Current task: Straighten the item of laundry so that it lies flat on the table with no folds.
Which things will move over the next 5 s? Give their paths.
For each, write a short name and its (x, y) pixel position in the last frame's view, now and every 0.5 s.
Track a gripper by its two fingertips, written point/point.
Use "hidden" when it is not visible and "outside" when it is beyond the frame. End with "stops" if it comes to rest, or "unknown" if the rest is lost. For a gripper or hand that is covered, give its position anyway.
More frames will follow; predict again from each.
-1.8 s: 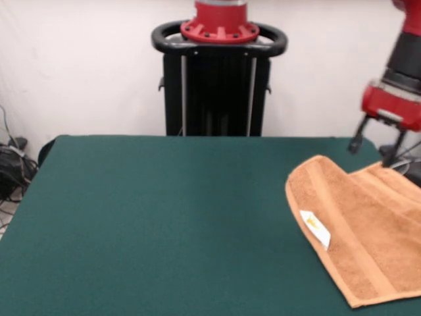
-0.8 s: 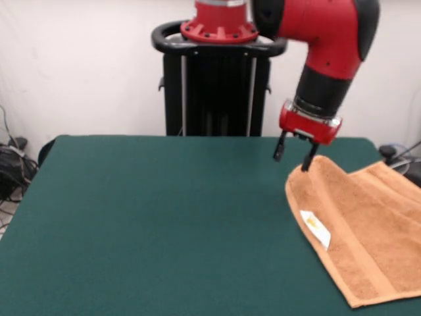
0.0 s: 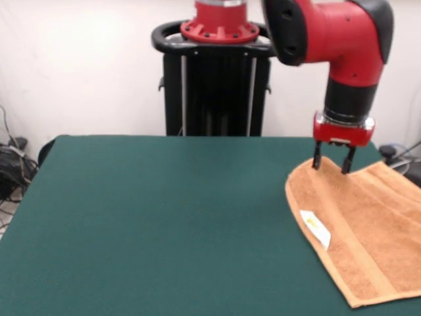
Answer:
orange towel: (366, 228) (366, 228) (362, 228) (348, 228) (311, 227) (281, 224) (249, 213) (208, 197) (203, 192) stops
gripper: (343, 171)/(323, 169) (346, 182)/(328, 180) (323, 178)/(323, 178) (303, 169)/(303, 169) (248, 164)/(248, 164) (224, 175)/(224, 175) (196, 161)/(196, 161) (154, 142)/(154, 142) (162, 143)/(162, 143) (173, 139)/(165, 137) (190, 133)/(172, 127)

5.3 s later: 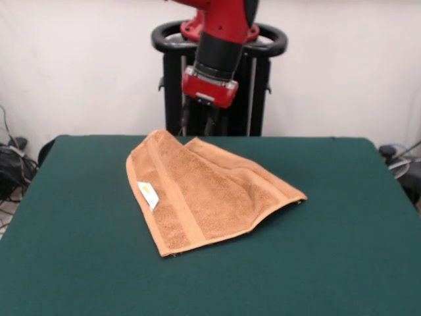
orange towel: (205, 191) (205, 191) (205, 191) (205, 191) (205, 191) (205, 191) (204, 191) (204, 191) (203, 191) (209, 194) (222, 198)
gripper: (204, 130)/(186, 125) (228, 143)/(211, 138) (244, 148)/(227, 145) (244, 149)/(227, 145) (221, 141)/(203, 135) (213, 146)/(196, 140) (224, 161)/(207, 156) (217, 162)/(201, 158) (210, 163)/(210, 163) (227, 165)/(227, 165) (252, 170)/(252, 170)

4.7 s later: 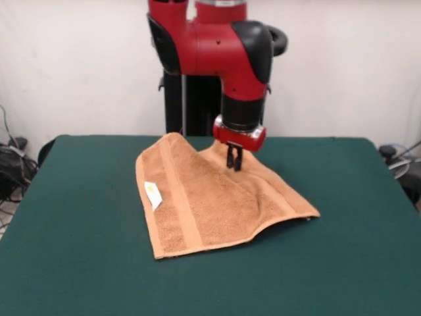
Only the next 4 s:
orange towel: (214, 196) (228, 200) (256, 203) (285, 204) (286, 204) (280, 205) stops
gripper: (238, 167)/(238, 167) (259, 172)/(259, 172) (305, 180)/(305, 180) (341, 187)/(341, 187) (328, 185)/(328, 185) (301, 187)/(285, 177) (304, 164)/(288, 155) (298, 171)/(280, 162) (262, 193)/(246, 184)

